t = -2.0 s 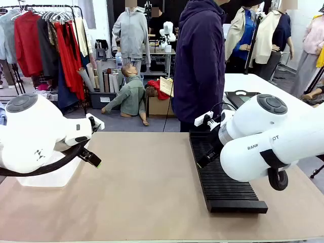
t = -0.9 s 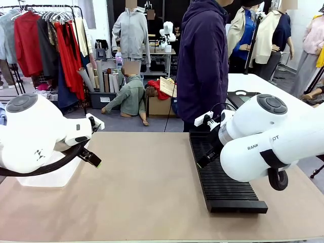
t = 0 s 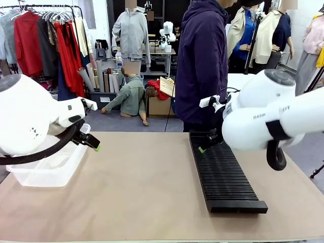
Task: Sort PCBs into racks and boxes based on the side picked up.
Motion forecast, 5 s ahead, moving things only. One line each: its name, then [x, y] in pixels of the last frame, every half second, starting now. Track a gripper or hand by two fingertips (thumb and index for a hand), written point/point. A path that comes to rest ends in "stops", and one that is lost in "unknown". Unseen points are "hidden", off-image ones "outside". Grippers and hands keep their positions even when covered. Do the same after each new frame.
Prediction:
black tray: [247, 101] hidden hidden [232, 100] [193, 106] [159, 112] [145, 115] [149, 118] [153, 120] [152, 121] [150, 121]
green circuit board: hidden hidden hidden [231, 105] [184, 109] [142, 114] [131, 117] [138, 115] [146, 113] [149, 113] [149, 114]
green circuit board: hidden hidden hidden [236, 96] [203, 105] [173, 113] [162, 117] [164, 119] [167, 121] [167, 122] [165, 121]
hand on the left: outside [267, 114]/[264, 118] [248, 111]/[244, 115] [224, 106]/[219, 110] [168, 107]/[165, 111] [126, 108]/[120, 113] [139, 110]/[118, 113] [142, 108]/[129, 111] [146, 106]/[140, 109] [147, 106]/[145, 108] [148, 107]/[145, 109]
hand on the right: outside outside outside [237, 86]/[240, 88] [213, 97]/[215, 101] [191, 107]/[193, 113] [182, 111]/[182, 119] [184, 112]/[185, 120] [186, 113]/[188, 121] [186, 113]/[187, 121] [183, 112]/[185, 120]
robot's left gripper: [99, 148]/[81, 142] [97, 131]/[81, 132] [85, 115]/[75, 125] [62, 105]/[56, 118] [40, 101]/[39, 115] [36, 103]/[36, 117] stops
robot's right gripper: [218, 141]/[201, 148] [219, 129]/[200, 128] [225, 114]/[210, 104] [245, 112]/[242, 97] [262, 121]/[264, 103] [262, 124]/[265, 105] stops

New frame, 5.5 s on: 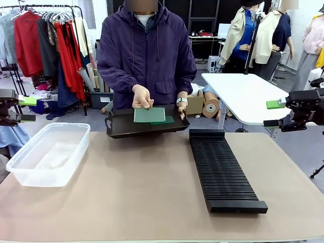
green circuit board: [149, 115] [148, 114] [149, 117] [150, 122] [150, 124] [151, 125] [152, 125] [152, 124] [155, 124] [157, 125] [157, 126]
green circuit board: [162, 120] [163, 118] [163, 120] [167, 121] [168, 123] stops
hand on the left: [148, 107]/[145, 110] [147, 107]/[144, 109] [148, 110]/[144, 112] [149, 114]/[146, 116] [150, 116]/[147, 118] [151, 117]/[148, 119] [152, 116]/[149, 118] [152, 116]/[149, 118] [154, 116]/[150, 118] [155, 118]/[152, 120] [156, 118]/[152, 120]
hand on the right: [180, 111]/[182, 119] [181, 109]/[183, 116] [180, 111]/[184, 119] [180, 115]/[187, 121] [181, 116]/[188, 124] stops
robot's right gripper: [263, 124]/[267, 106] [256, 128]/[258, 110] [233, 136]/[235, 117] [211, 132]/[213, 116] [194, 135]/[195, 121] [188, 135]/[189, 121] [189, 135]/[190, 121] [187, 135]/[188, 121] [175, 133]/[176, 119] [166, 130]/[168, 117] [164, 129]/[166, 116]

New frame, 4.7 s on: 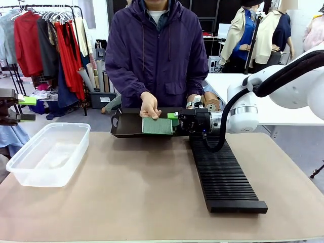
black tray: [153, 123] [153, 123] [153, 123] [154, 123] [154, 123] [154, 123] [151, 122] [147, 119] [144, 121] stops
green circuit board: [169, 123] [169, 123] [169, 123] hidden hidden hidden hidden [160, 119] hidden [159, 120] [159, 121]
hand on the left: [156, 118]/[152, 120] [155, 118]/[152, 120] [155, 118]/[152, 120] [155, 118]/[151, 120] [154, 119]/[151, 121] [154, 118]/[151, 121] [130, 114]/[132, 118] [114, 117]/[114, 121] [108, 120]/[107, 124] stops
hand on the right: [182, 116]/[189, 124] [182, 116]/[189, 124] [182, 116]/[189, 124] [182, 115]/[190, 124] [183, 115]/[190, 124] [183, 115]/[190, 124] [180, 114]/[187, 123] [176, 113]/[183, 121] [173, 115]/[180, 122] stops
robot's right gripper: [166, 129]/[167, 116] [163, 129]/[165, 117] [161, 126]/[162, 121] [160, 126]/[160, 125] [160, 126]/[160, 126] [160, 126]/[160, 126] [160, 126]/[160, 126] [160, 126]/[160, 126] [160, 127]/[160, 126] [160, 127]/[160, 126] [164, 127]/[164, 126]

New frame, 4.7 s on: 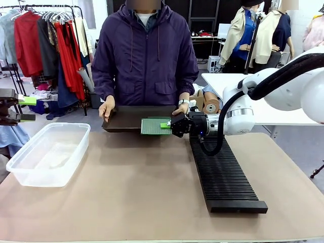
green circuit board: [156, 127] [168, 123] [188, 119] [208, 115] [216, 121] [220, 130] [217, 133] [214, 136] [213, 139] [214, 141] [214, 141]
hand on the right: [173, 114]/[180, 120] [174, 114]/[180, 121] [175, 115]/[182, 122] [177, 115]/[183, 122] [174, 115]/[180, 123] [171, 116]/[176, 124] [172, 116]/[177, 123] [174, 116]/[178, 123] [167, 116]/[171, 122] [155, 115]/[160, 121] [149, 118]/[159, 123]
robot's right gripper: [160, 127]/[160, 126] [171, 123]/[171, 122] [195, 112]/[195, 112] [214, 114]/[214, 114] [223, 125]/[223, 125] [224, 130]/[224, 130] [218, 134]/[218, 134] [216, 137]/[216, 137] [217, 138]/[217, 138] [217, 141]/[217, 141] [217, 141]/[217, 142]

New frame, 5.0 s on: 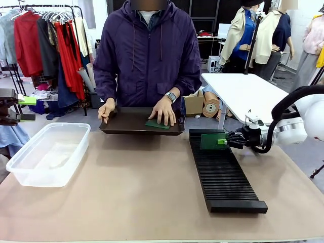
green circuit board: [158, 124] [158, 124] [158, 122] [159, 121] [162, 120] [165, 120] [166, 121] stops
hand on the right: [149, 118]/[159, 123] [150, 119]/[165, 122] [152, 118]/[168, 122] [157, 118]/[170, 122] [159, 117]/[171, 120] [162, 116]/[168, 118] [164, 117]/[165, 118] stops
robot's right gripper: [217, 141]/[217, 142] [217, 143]/[217, 144] [217, 143]/[217, 144] [217, 143]/[217, 144] [217, 143]/[217, 144] [216, 140]/[219, 144] [218, 134]/[222, 141] stops

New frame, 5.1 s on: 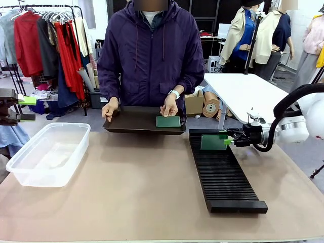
green circuit board: [168, 121] [167, 120] [165, 117] [162, 113] [158, 111] [155, 109] [152, 107] [149, 107] [151, 112] [153, 112] [155, 113]
hand on the right: [166, 116]/[166, 118] [165, 115]/[166, 117] [163, 111]/[165, 113] [159, 108]/[163, 110] [156, 106]/[161, 108] [153, 104]/[158, 106] [149, 101]/[155, 104] [146, 100]/[152, 103] [147, 105]/[153, 107] [149, 105]/[155, 108] [152, 106]/[158, 109]
robot's right gripper: [218, 134]/[223, 141] [218, 132]/[223, 139] [218, 123]/[223, 128] [220, 125]/[224, 119] [224, 124]/[227, 109] [225, 124]/[228, 107] [226, 124]/[229, 107] [226, 125]/[229, 107] stops

